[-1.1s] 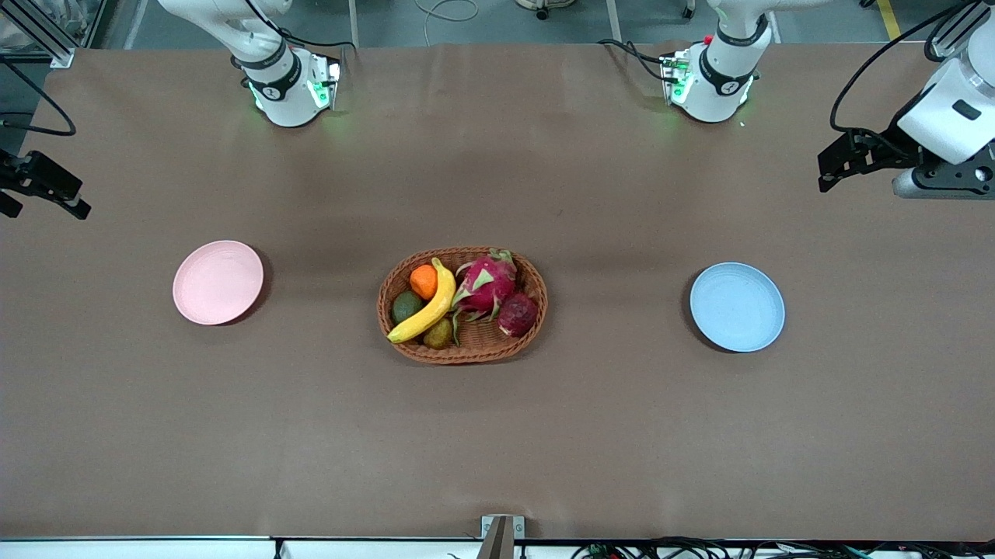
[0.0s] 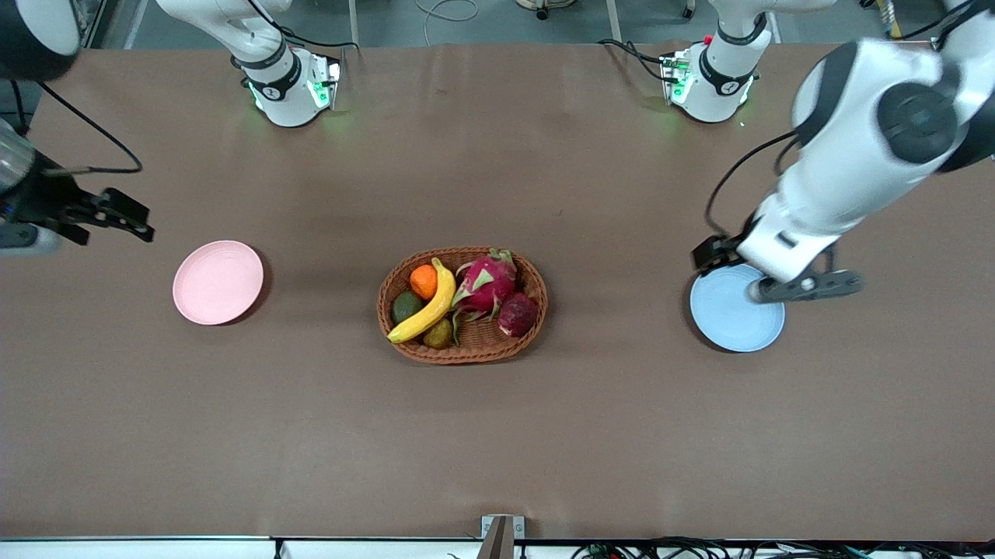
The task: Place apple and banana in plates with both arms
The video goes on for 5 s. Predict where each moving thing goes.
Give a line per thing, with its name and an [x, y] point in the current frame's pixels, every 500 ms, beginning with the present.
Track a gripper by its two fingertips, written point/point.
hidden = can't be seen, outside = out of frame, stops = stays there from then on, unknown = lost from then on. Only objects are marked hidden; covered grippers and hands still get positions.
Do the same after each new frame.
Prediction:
yellow banana: [428, 304] [428, 304] [428, 304] [428, 304] [428, 304] [430, 304] [431, 305] [432, 306] [434, 307] [435, 309] [361, 317]
dark red apple: [518, 315] [518, 315] [518, 315] [518, 315] [518, 315] [518, 315] [554, 316] [608, 317] [706, 307] [745, 303] [746, 303]
robot's left gripper: [703, 272]/[759, 267] [589, 312]/[632, 290] [538, 332]/[567, 301] [515, 329]/[540, 296] [509, 333]/[532, 301] [505, 330]/[528, 299] [509, 335]/[529, 307] [594, 338]/[615, 305] [705, 327]/[728, 298] [740, 320]/[763, 294] [733, 321]/[759, 292]
robot's right gripper: [92, 241]/[151, 237] [227, 296]/[279, 291] [358, 306]/[404, 312] [377, 311]/[409, 335] [411, 310]/[434, 331] [417, 309]/[438, 327] [421, 308]/[440, 325] [425, 310]/[437, 322] [426, 311]/[438, 321] [426, 313]/[439, 323] [380, 316]/[395, 324]

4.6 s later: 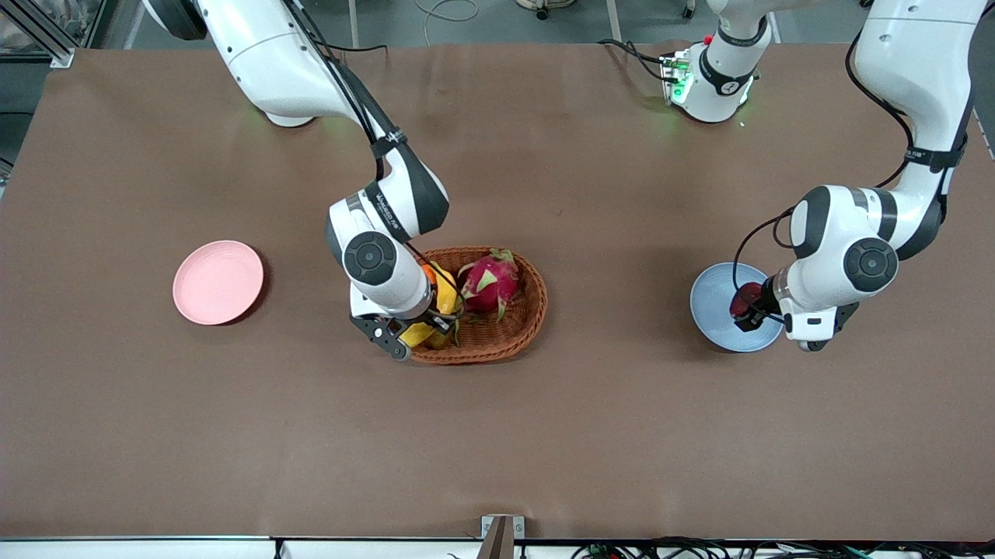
yellow banana: [435, 309] [352, 319] [270, 327] [223, 313] [203, 298] [211, 282] [217, 280] stops
robot's left gripper: [741, 319]/[764, 293] [733, 322]/[759, 292] [757, 328]/[787, 297] [826, 312]/[870, 281] [873, 252]/[938, 234] [862, 191]/[931, 184] [829, 164]/[898, 160] [823, 167]/[891, 164] [826, 169]/[894, 165] [831, 171]/[898, 167] [834, 171]/[901, 167]
robot's right gripper: [426, 314]/[439, 323] [369, 317]/[385, 325] [266, 329]/[283, 334] [203, 312]/[219, 314] [208, 294]/[223, 294] [211, 274]/[226, 275] [211, 279]/[230, 279] [174, 275]/[215, 276] [35, 244]/[90, 249] outside/[41, 256] outside/[66, 259]

